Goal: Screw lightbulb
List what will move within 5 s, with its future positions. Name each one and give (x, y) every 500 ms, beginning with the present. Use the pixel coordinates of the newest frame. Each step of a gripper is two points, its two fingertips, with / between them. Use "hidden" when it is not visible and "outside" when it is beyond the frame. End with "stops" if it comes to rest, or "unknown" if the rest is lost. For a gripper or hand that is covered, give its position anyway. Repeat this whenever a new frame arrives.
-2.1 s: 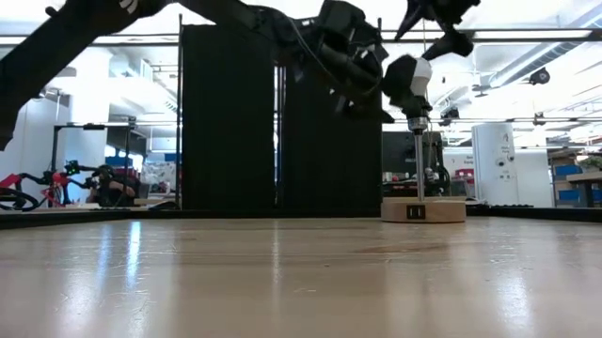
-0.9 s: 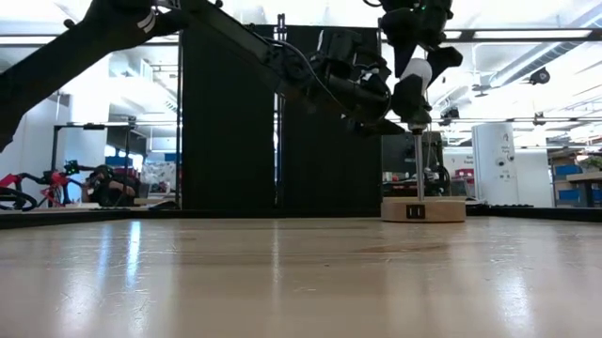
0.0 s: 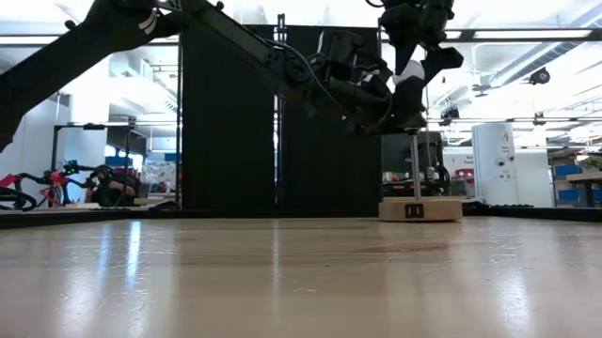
white light bulb: (409, 83) (422, 77) (429, 69) (428, 68) stops
robot's left gripper: (414, 114)/(424, 110) (422, 110)/(433, 105) (428, 102)/(438, 98) (427, 100)/(435, 95) (425, 101)/(433, 97) (423, 102)/(431, 98) stops
robot's right gripper: (398, 74)/(417, 88) (409, 75)/(425, 88) (425, 68)/(423, 83) (433, 63)/(417, 80) (414, 46)/(432, 72) (407, 60)/(447, 72) (402, 66)/(445, 70) (409, 68)/(437, 70) (405, 65)/(437, 73) (415, 63)/(417, 77) (421, 56)/(412, 70)

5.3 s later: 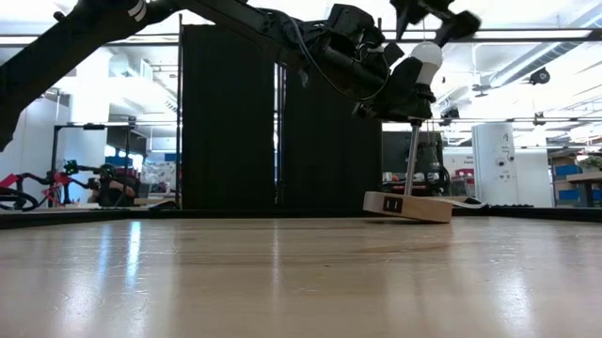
robot's right gripper: (400, 42)/(428, 59) (398, 57)/(436, 64) (401, 60)/(440, 65) (407, 58)/(434, 67) (425, 58)/(416, 70) (409, 51)/(426, 69) (399, 55)/(438, 64) (405, 65)/(441, 68) (412, 64)/(435, 77) (430, 64)/(417, 77) (426, 46)/(422, 65)

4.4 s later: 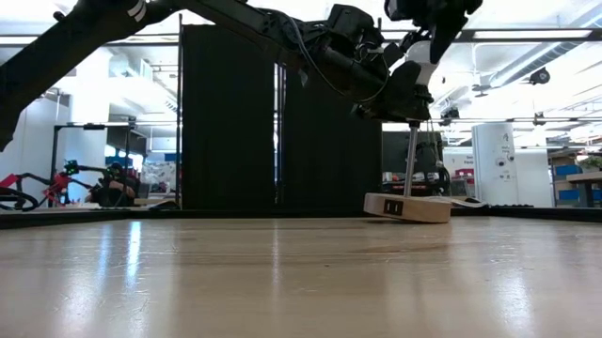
robot's right gripper: (431, 65)/(417, 77) (426, 49)/(420, 67) (408, 48)/(446, 59) (403, 59)/(443, 60) (404, 65)/(437, 67) (413, 60)/(428, 74) (431, 64)/(416, 74) (430, 54)/(415, 67) (414, 50)/(430, 69) (400, 56)/(440, 62) (405, 63)/(437, 65)

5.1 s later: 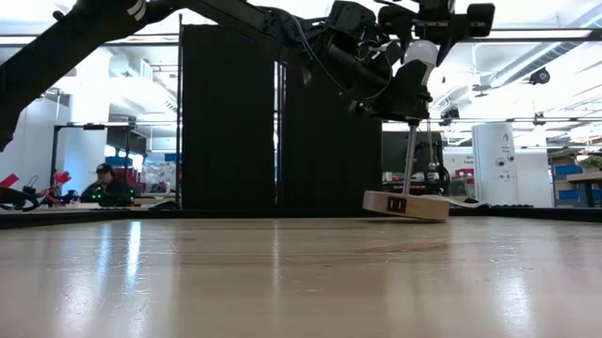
robot's right gripper: (406, 63)/(436, 66) (413, 61)/(420, 76) (430, 62)/(413, 69) (421, 57)/(417, 71) (424, 51)/(413, 69) (425, 51)/(411, 66) (405, 31)/(421, 53) (398, 50)/(437, 58) (401, 59)/(439, 60) (406, 60)/(435, 60) (411, 62)/(425, 76)

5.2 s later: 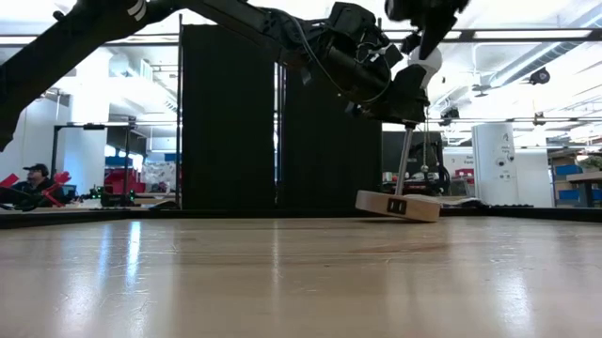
white light bulb: (422, 69) (424, 67) (428, 64) (430, 62) stops
robot's right gripper: (419, 64)/(411, 75) (415, 56)/(407, 63) (401, 36)/(410, 56) (398, 45)/(434, 56) (400, 44)/(439, 53) (415, 51)/(455, 58) (412, 51)/(453, 57) (407, 52)/(447, 59) (409, 58)/(443, 64) (410, 56)/(438, 68) (402, 56)/(417, 70)

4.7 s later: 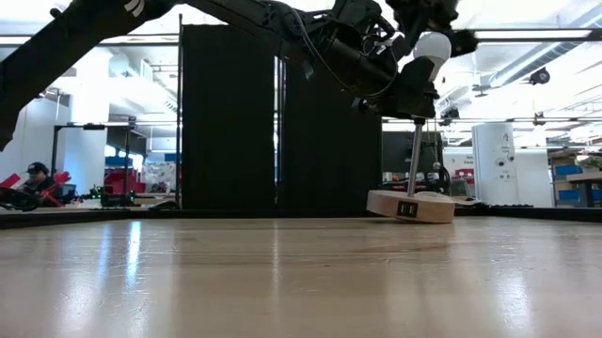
white light bulb: (431, 59) (430, 60) (429, 60) (429, 60) (426, 62) (423, 62) (432, 67) (472, 98) (512, 130) (548, 172) (579, 194)
lamp with wooden base: (413, 152) (413, 152) (413, 152) (413, 152) (412, 154) (411, 154) (411, 154) (409, 155) (406, 156) (386, 159) (386, 159)
robot's left gripper: (418, 102)/(429, 100) (419, 102)/(430, 100) (419, 102)/(430, 99) (419, 102)/(430, 99) (418, 102)/(429, 100) (419, 104)/(429, 102) (421, 103)/(431, 101) (418, 102)/(428, 100) (401, 112)/(409, 111) (360, 136)/(366, 137) (356, 124)/(361, 122)
robot's right gripper: (408, 56)/(426, 71) (409, 52)/(438, 64) (408, 47)/(449, 54) (411, 54)/(447, 59) (411, 61)/(436, 73) (431, 65)/(411, 74) (433, 50)/(412, 56) (451, 47)/(441, 53) (520, 119)/(508, 127) (559, 163)/(537, 172) (599, 187)/(570, 195)

